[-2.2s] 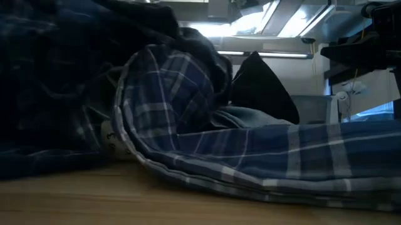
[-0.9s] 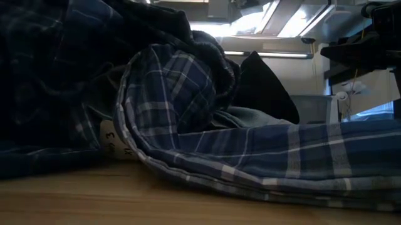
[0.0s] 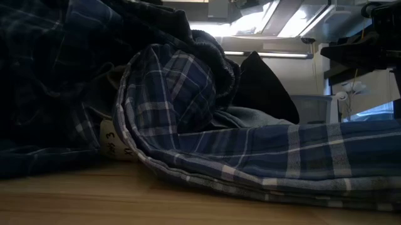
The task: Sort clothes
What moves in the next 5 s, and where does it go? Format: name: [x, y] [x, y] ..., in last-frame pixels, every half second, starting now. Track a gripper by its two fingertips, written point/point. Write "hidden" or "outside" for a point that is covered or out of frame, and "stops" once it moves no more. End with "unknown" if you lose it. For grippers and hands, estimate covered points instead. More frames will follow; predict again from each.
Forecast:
teal cloth: hidden hidden hidden hidden hidden [174, 9] [147, 4] hidden hidden hidden hidden
robot's left gripper: [162, 10]/outside [174, 48]/[174, 39] [171, 49]/[170, 37] [173, 53]/[172, 47] [183, 37]/[183, 37] outside outside [119, 22]/[124, 21] [146, 4]/outside [165, 1]/outside [161, 5]/outside

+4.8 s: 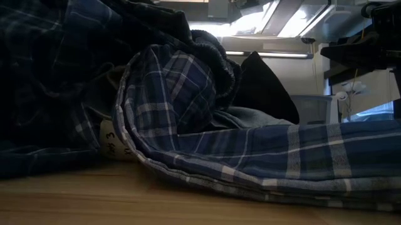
robot's left gripper: [158, 20]/[156, 12] [158, 5]/outside [158, 3]/outside [156, 9]/outside [153, 14]/[150, 3] outside outside outside [166, 0]/outside stops
robot's right gripper: [321, 55]/[320, 55] [321, 55]/[320, 55] [321, 55]/[320, 55] [321, 55]/[320, 55] [328, 5]/[327, 6] outside [288, 41]/[288, 41] [272, 58]/[270, 57] [293, 71]/[274, 69] [271, 90]/[257, 84] [293, 76]/[267, 77]

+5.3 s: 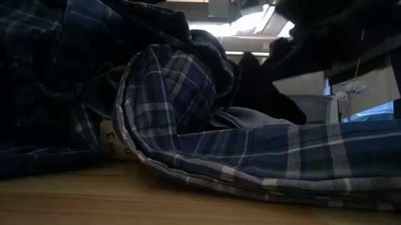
black cloth: [263, 97] [264, 97] [264, 98] [264, 101] [266, 93] [266, 72] [232, 24] [214, 13] [193, 13] hidden hidden
robot's left gripper: outside outside outside outside outside outside outside [163, 17]/[163, 9] [162, 18]/[163, 11] stops
robot's right gripper: [266, 81]/[252, 80] [261, 72]/[243, 76] [249, 97]/[239, 87] [248, 99]/[242, 91] [247, 71]/[246, 69] [246, 36]/[245, 35] outside outside outside outside [178, 9]/[178, 8]

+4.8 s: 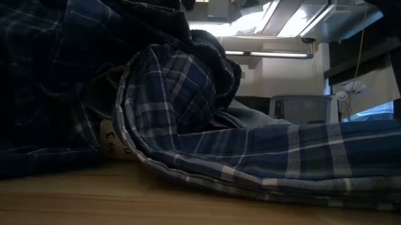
robot's left gripper: [162, 19]/[162, 12] [162, 19]/[162, 12] [162, 20]/[162, 13] [162, 20]/[162, 13] [161, 23]/[161, 16] [160, 25]/[160, 18] [160, 25]/[160, 18] [160, 25]/[160, 18] [161, 26]/[161, 19] stops
robot's right gripper: outside [180, 23]/[181, 18] [191, 24]/[189, 13] [206, 7]/outside outside [248, 74]/[226, 67] [270, 132]/[249, 122] [273, 153]/[256, 141] [302, 136]/[282, 125] [261, 119]/[249, 107] [255, 135]/[246, 123]

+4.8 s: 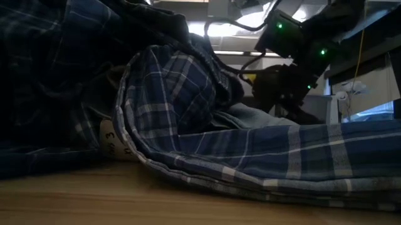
pink cloth: hidden hidden [253, 111] [233, 65] [209, 14] [212, 13] [184, 11] [180, 19] [193, 24] hidden hidden
robot's right gripper: [264, 141]/[251, 127] [250, 127]/[249, 125] [254, 94]/[254, 93] [230, 29]/[230, 28] outside outside outside [179, 19]/[180, 17] [201, 15]/[199, 9] [197, 17]/[195, 11] [212, 23]/[204, 18]

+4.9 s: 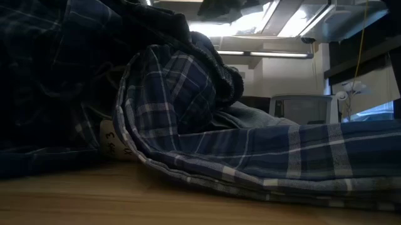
blue plaid shirt: [155, 111] [155, 111] [154, 112] [154, 112] [154, 112] [160, 109] [162, 99] [162, 86] [167, 79] [178, 88] [178, 99]
robot's right gripper: [203, 21]/[199, 16] [233, 27]/[211, 25] [257, 86]/[226, 72] [240, 58]/[221, 39] [207, 27]/[189, 8] [169, 79]/[159, 53] [189, 74]/[187, 71] [244, 1]/outside outside outside [270, 22]/[268, 16]

